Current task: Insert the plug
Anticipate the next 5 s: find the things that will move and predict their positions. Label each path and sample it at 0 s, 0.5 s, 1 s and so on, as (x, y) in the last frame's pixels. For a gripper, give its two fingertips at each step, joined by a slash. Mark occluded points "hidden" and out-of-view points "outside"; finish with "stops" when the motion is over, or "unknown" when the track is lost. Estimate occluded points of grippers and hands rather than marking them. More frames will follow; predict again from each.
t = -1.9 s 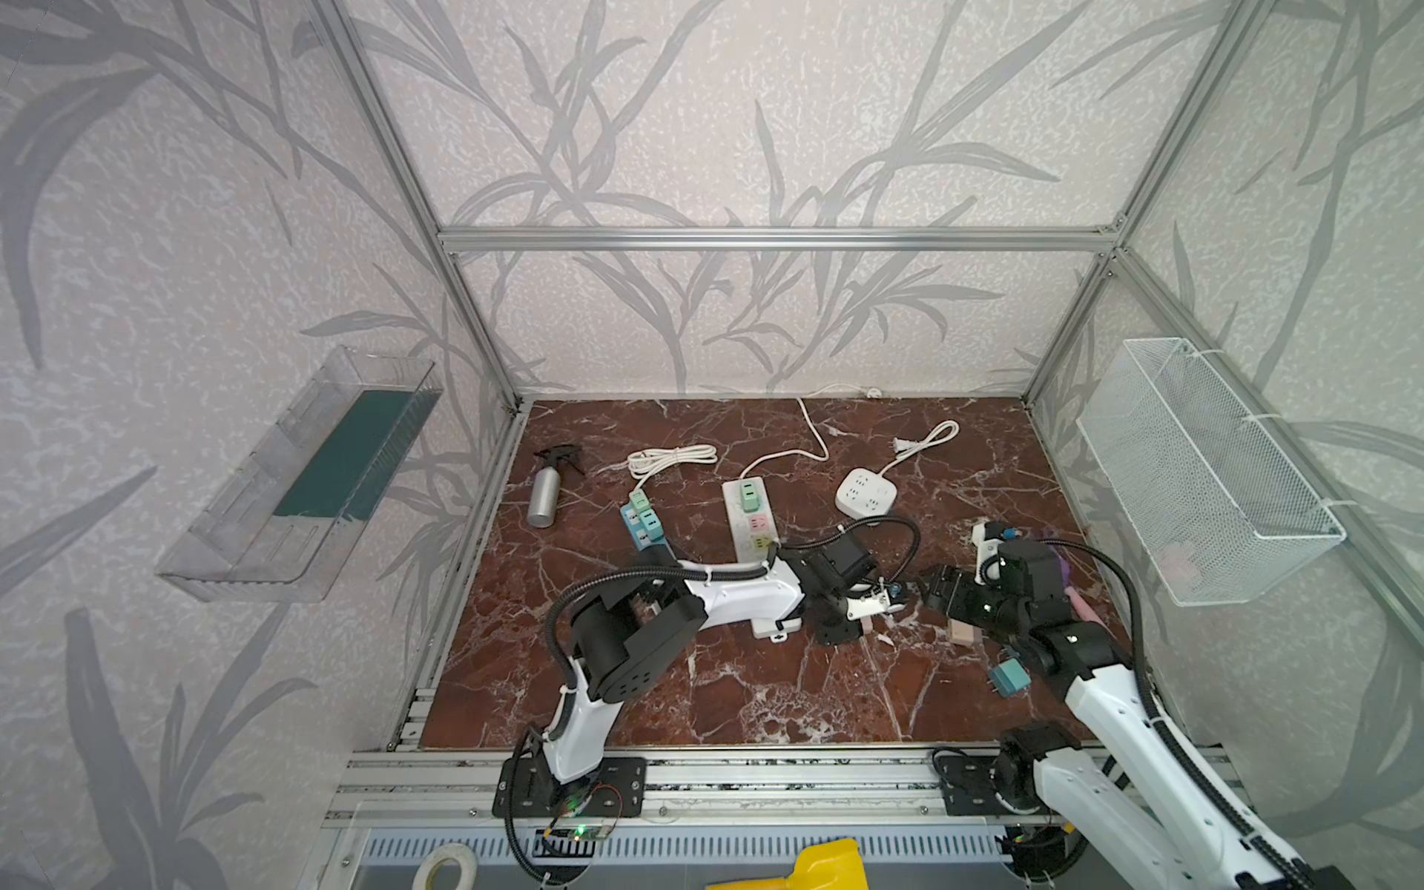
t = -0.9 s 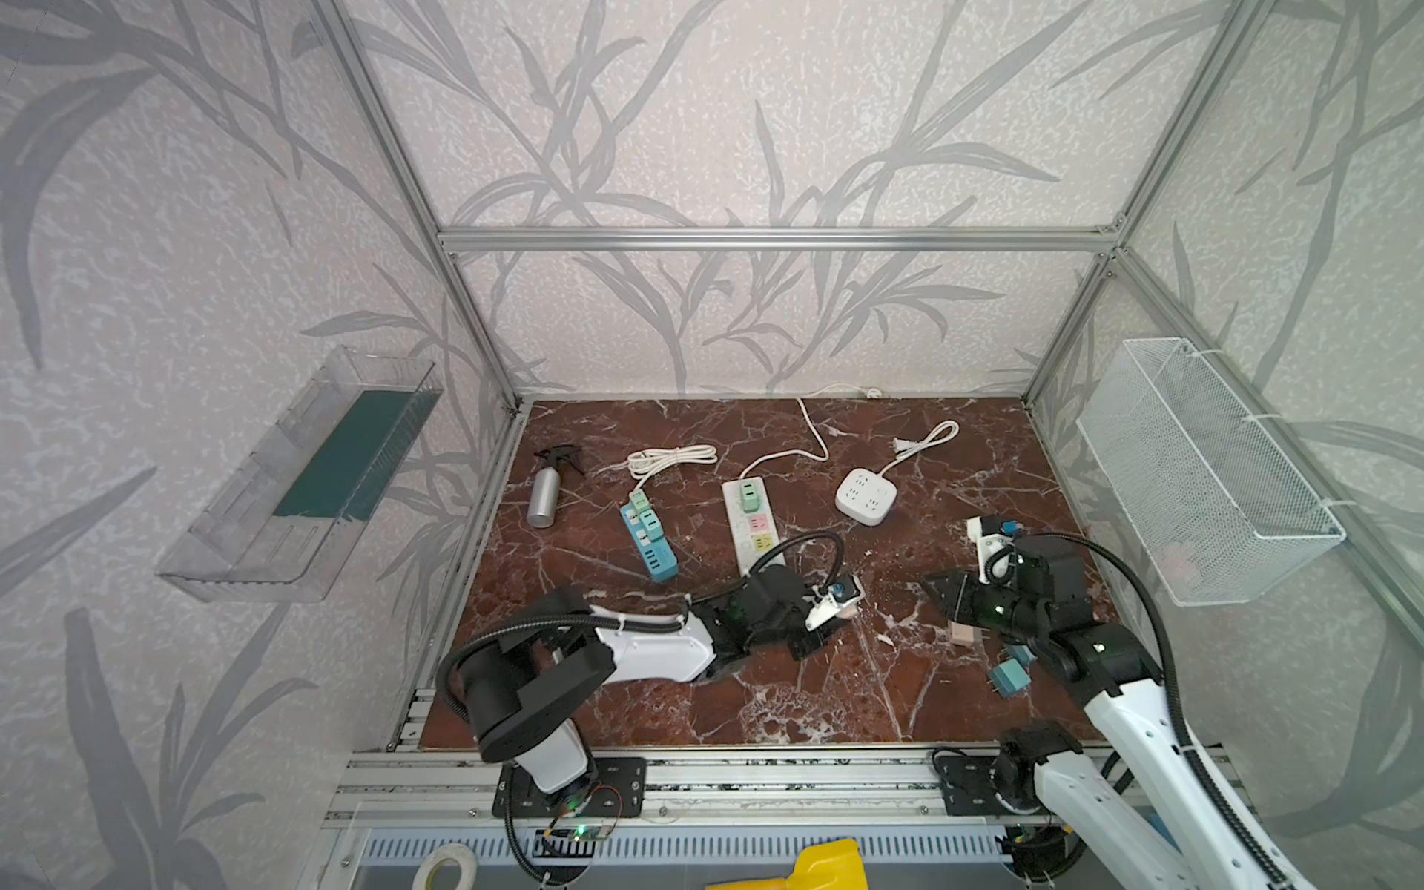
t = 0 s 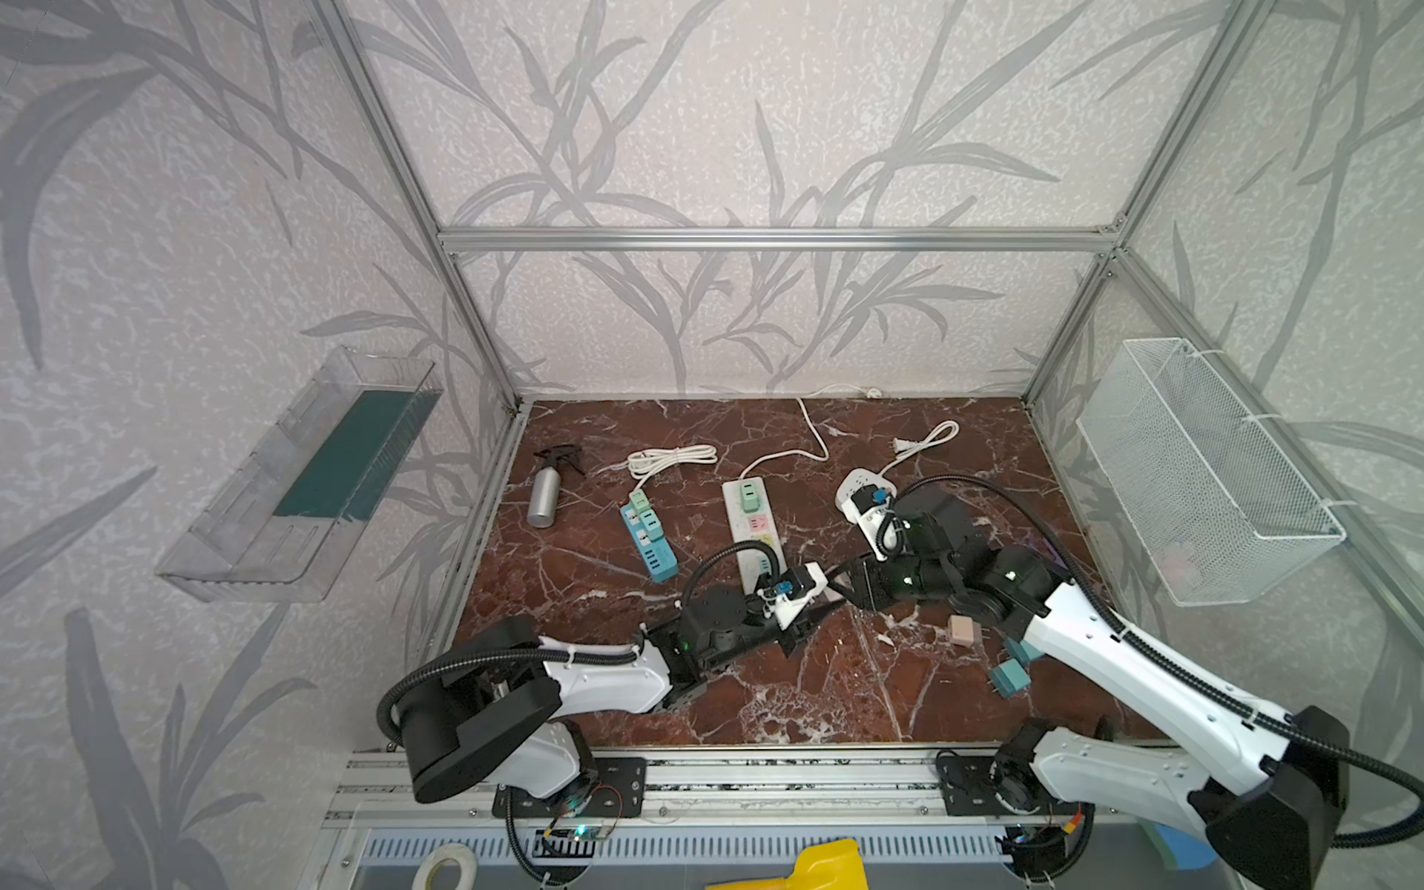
pink plug adapter: (832, 592) (830, 592) (795, 549) hidden hidden hidden hidden hidden hidden hidden hidden
left gripper: (841, 601)/(825, 585) (843, 603)/(823, 581) (757, 576)/(749, 539) (714, 587)/(709, 544) (708, 594)/(703, 552) (708, 591)/(703, 549) (705, 592)/(700, 548) (703, 590)/(699, 544) (694, 593)/(686, 548) stops
right gripper: (828, 576)/(843, 601) (825, 578)/(839, 599) (791, 536)/(802, 559) (759, 506)/(768, 531) (744, 498)/(750, 523) (738, 500)/(745, 524) stops

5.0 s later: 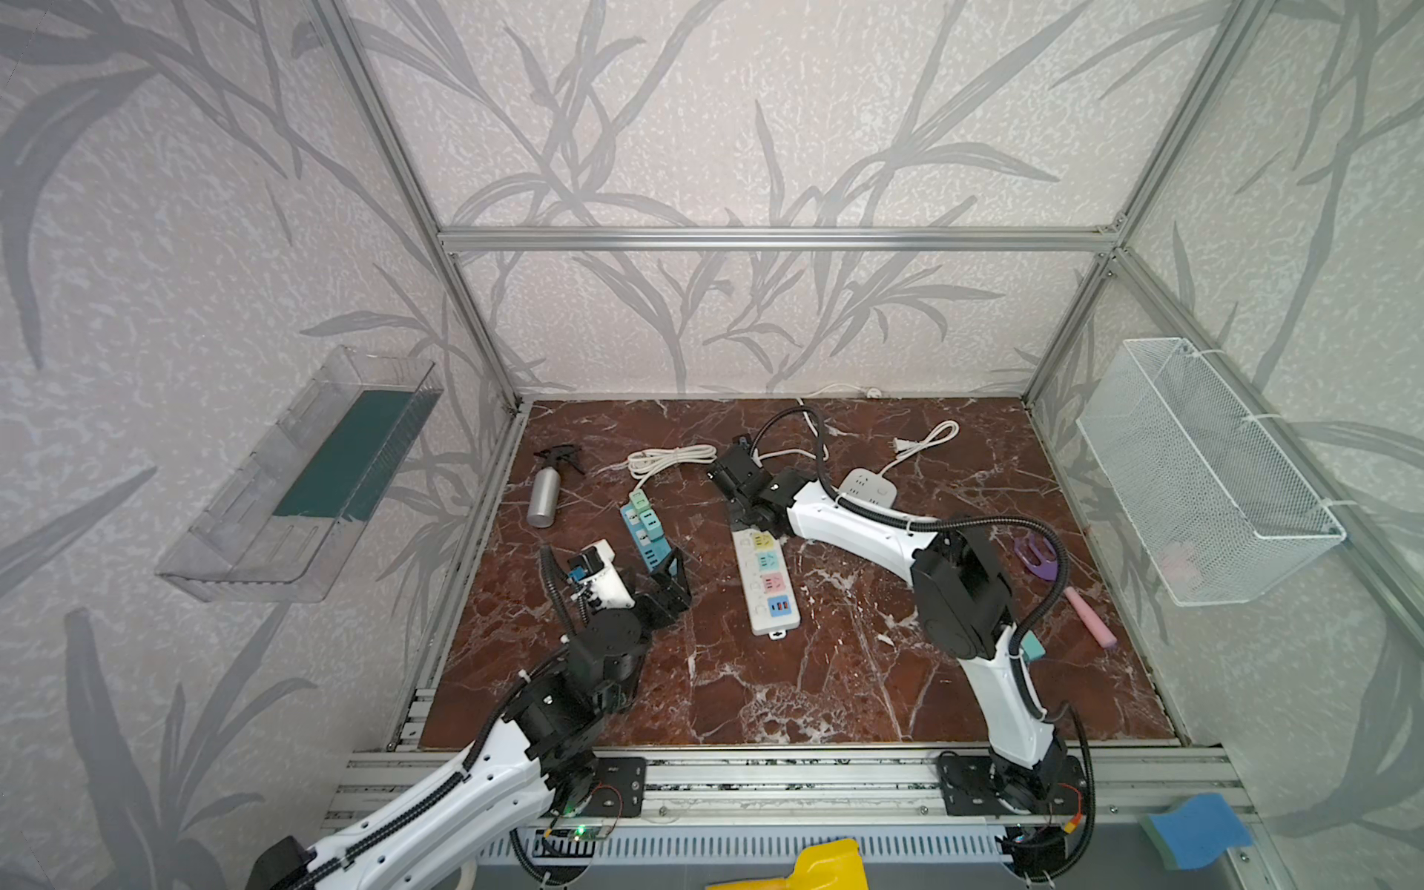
left gripper: (688, 594)/(679, 550) (688, 596)/(679, 552) (688, 599)/(679, 554) (690, 599)/(681, 554) (690, 599)/(680, 554) (691, 599)/(679, 554) (692, 599)/(679, 554) (699, 590)/(683, 547) (721, 597)/(713, 557) stops
right gripper: (734, 505)/(745, 530) (734, 505)/(745, 530) (734, 505)/(745, 530) (730, 514)/(741, 541) (735, 505)/(746, 533) (740, 496)/(751, 524) (745, 487)/(756, 516) (765, 492)/(777, 521) (906, 558)/(916, 589) (938, 595)/(959, 628) (943, 610)/(967, 636)

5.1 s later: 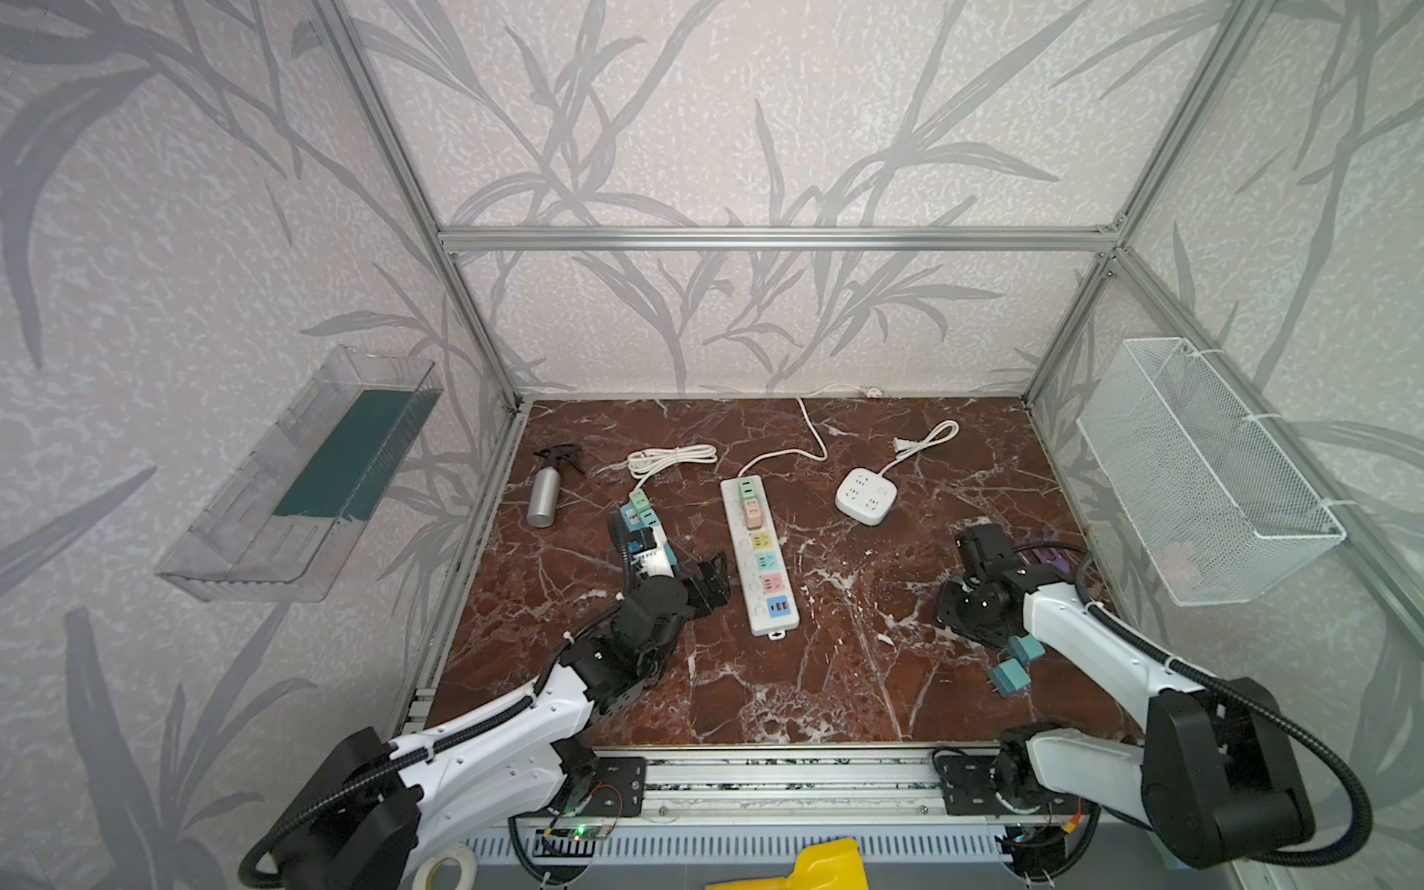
left gripper: (728, 596)/(723, 556) (726, 590)/(720, 549) (724, 584)/(716, 543) (723, 584)/(715, 541) (721, 591)/(716, 549) (731, 585)/(731, 542) (738, 582)/(740, 539) (762, 583)/(763, 542) (817, 595)/(820, 562) (878, 606)/(883, 581) (881, 607)/(889, 583)
right gripper: (943, 612)/(968, 636) (912, 590)/(935, 615) (880, 567)/(903, 594) (856, 562)/(873, 590) (844, 582)/(849, 612) (853, 582)/(857, 615) (836, 580)/(841, 612) (822, 582)/(828, 613) (866, 572)/(872, 604) (924, 560)/(927, 592) (927, 567)/(929, 597)

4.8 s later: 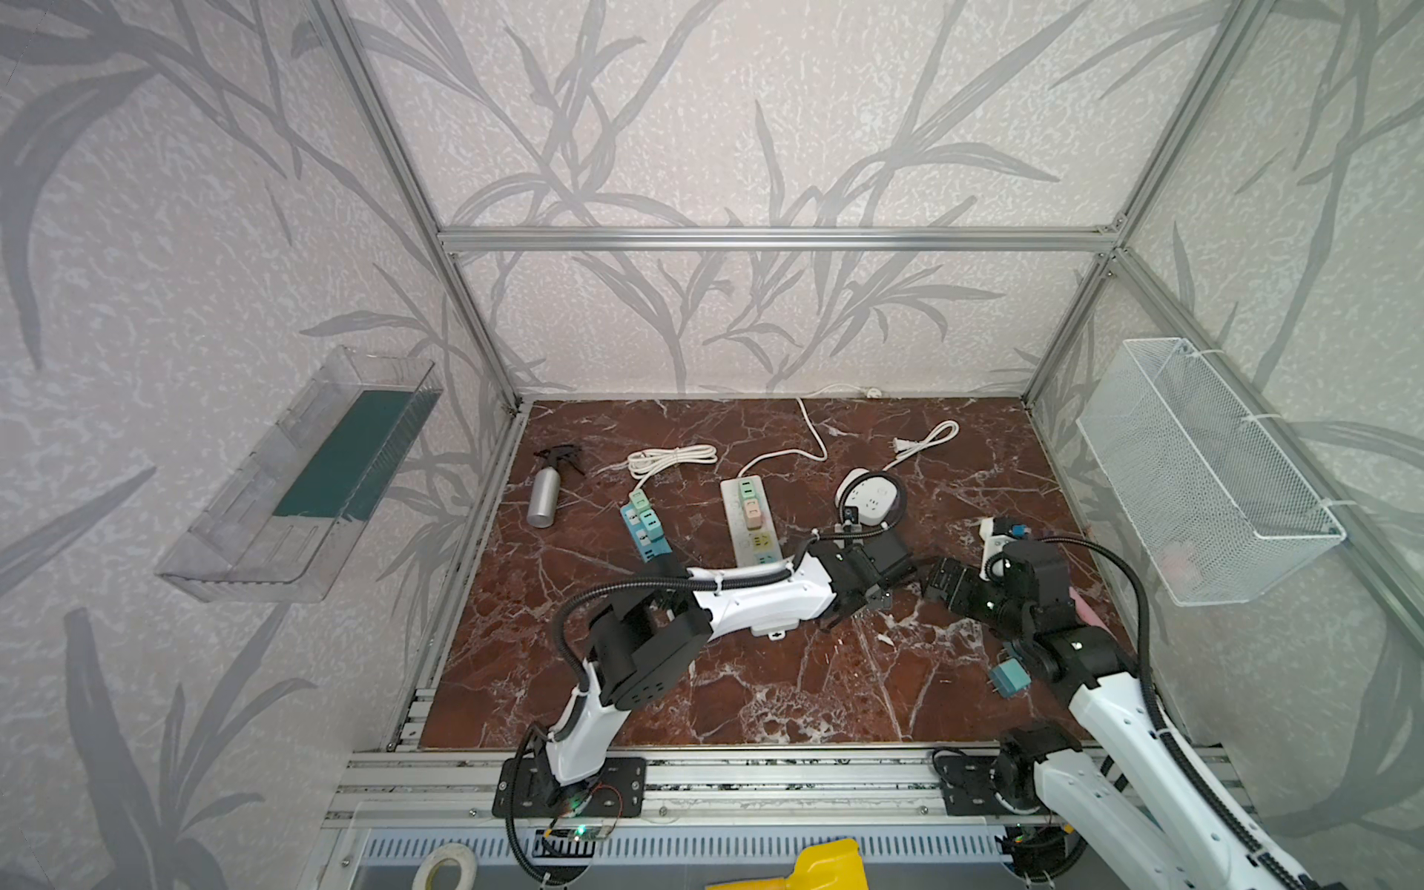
left gripper: (886, 607)/(890, 581) (874, 607)/(888, 585) (868, 607)/(881, 585) (859, 617)/(868, 596) (833, 619)/(826, 598) (820, 615)/(805, 592) (823, 612)/(808, 590) (828, 612)/(810, 590) (834, 614)/(810, 585) (752, 605)/(740, 568) (705, 598)/(701, 555)
right gripper: (926, 565)/(928, 596) (928, 570)/(930, 599) (925, 570)/(928, 599) (922, 571)/(927, 600) (869, 564)/(882, 593) (826, 565)/(845, 592) (812, 576)/(832, 601) (814, 583)/(830, 605) (819, 587)/(832, 607) (777, 553)/(787, 577) (749, 529)/(758, 556)

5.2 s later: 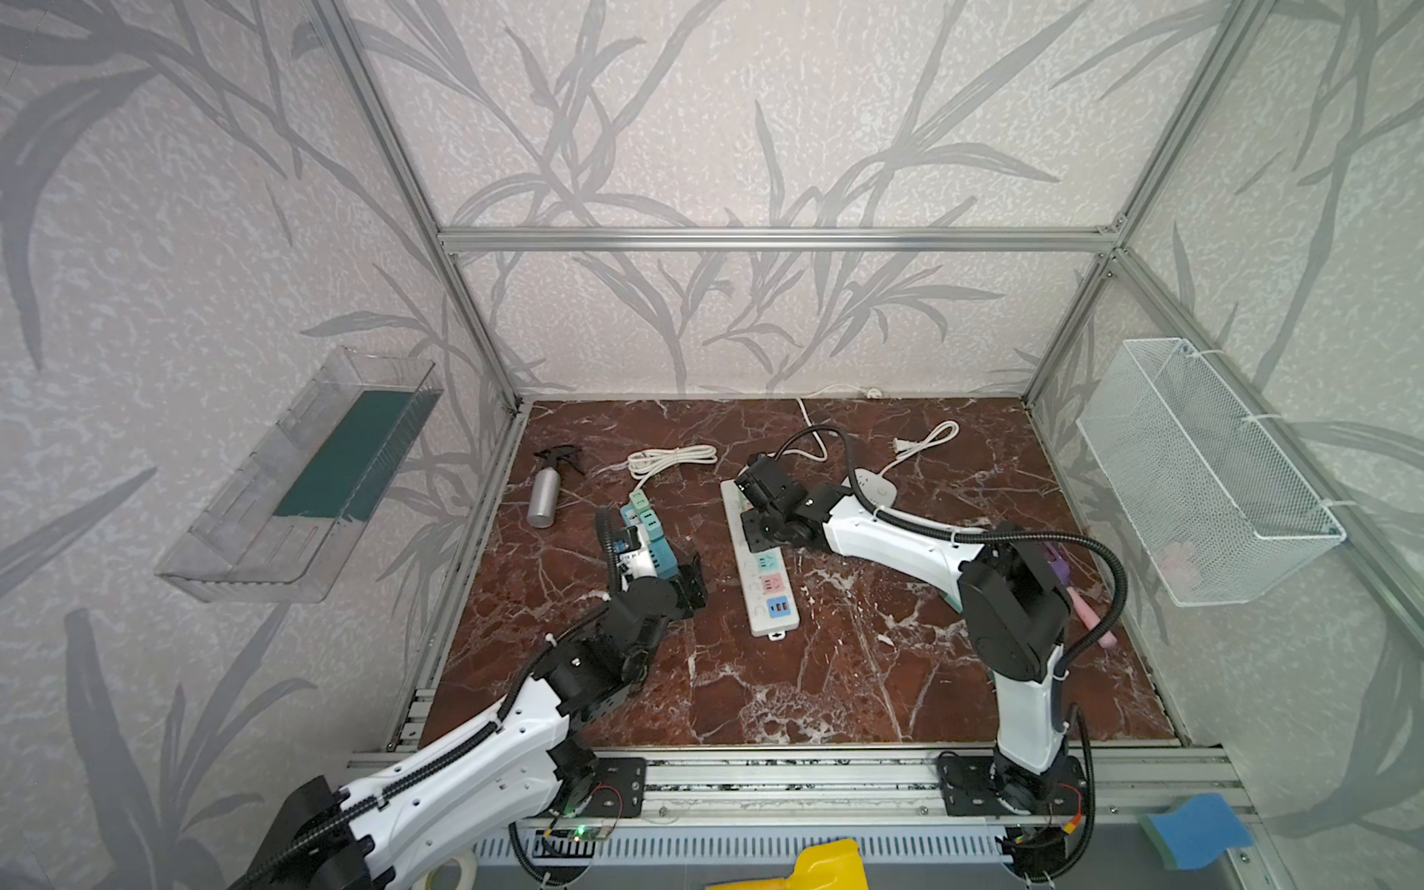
left gripper: (703, 596)/(699, 552) (699, 596)/(692, 552) (699, 596)/(692, 552) (694, 601)/(687, 556) (693, 601)/(686, 557) (695, 603)/(689, 558) (700, 603)/(695, 558) (719, 601)/(716, 558) (736, 598)/(736, 557) stops
right gripper: (745, 525)/(754, 552) (741, 521)/(750, 545) (741, 521)/(750, 545) (736, 526)/(746, 551) (738, 528)/(749, 558) (743, 512)/(754, 546) (749, 514)/(760, 547) (841, 532)/(849, 564) (938, 560)/(946, 592) (969, 613)/(990, 649) (988, 648)/(1016, 683)

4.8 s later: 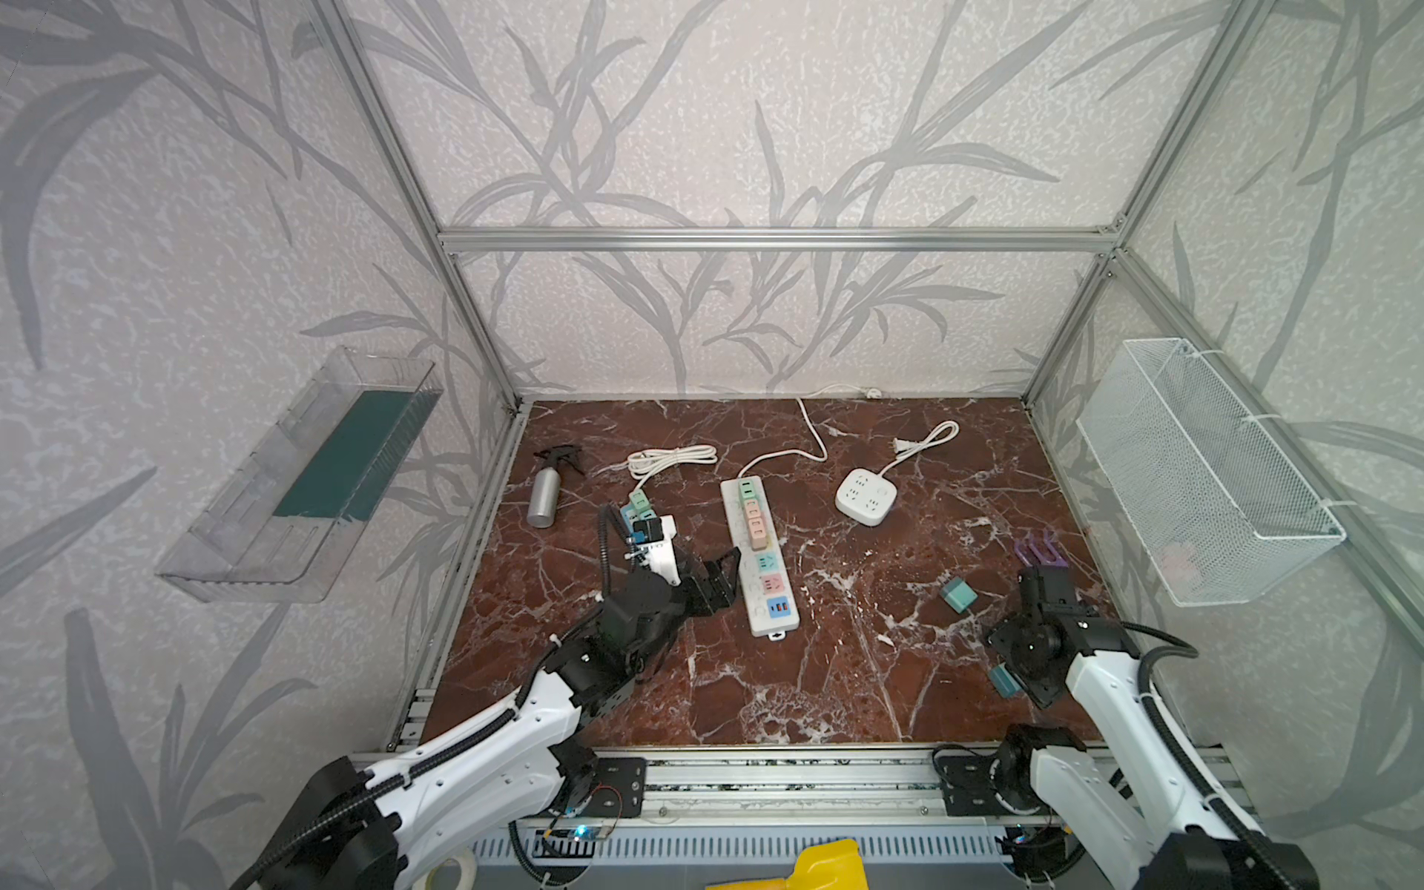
teal plug adapter: (1010, 676) (1008, 676) (988, 659) (950, 627) (889, 603) (852, 590) hidden hidden hidden hidden (831, 583)
left gripper: (734, 594)/(736, 550) (730, 594)/(732, 550) (730, 594)/(732, 550) (730, 594)/(732, 550) (740, 588)/(744, 544) (749, 584)/(753, 541) (807, 601)/(815, 565) (856, 614)/(869, 587) (854, 609)/(869, 586) (848, 603)/(850, 584) (841, 596)/(826, 577)
right gripper: (988, 645)/(1017, 683) (988, 652)/(1015, 683) (979, 639)/(1003, 674) (943, 612)/(966, 641) (878, 587)/(902, 612) (835, 575)/(862, 600) (877, 549)/(892, 576) (919, 528)/(923, 555) (914, 534)/(921, 561) (909, 534)/(919, 560) (873, 541)/(890, 566)

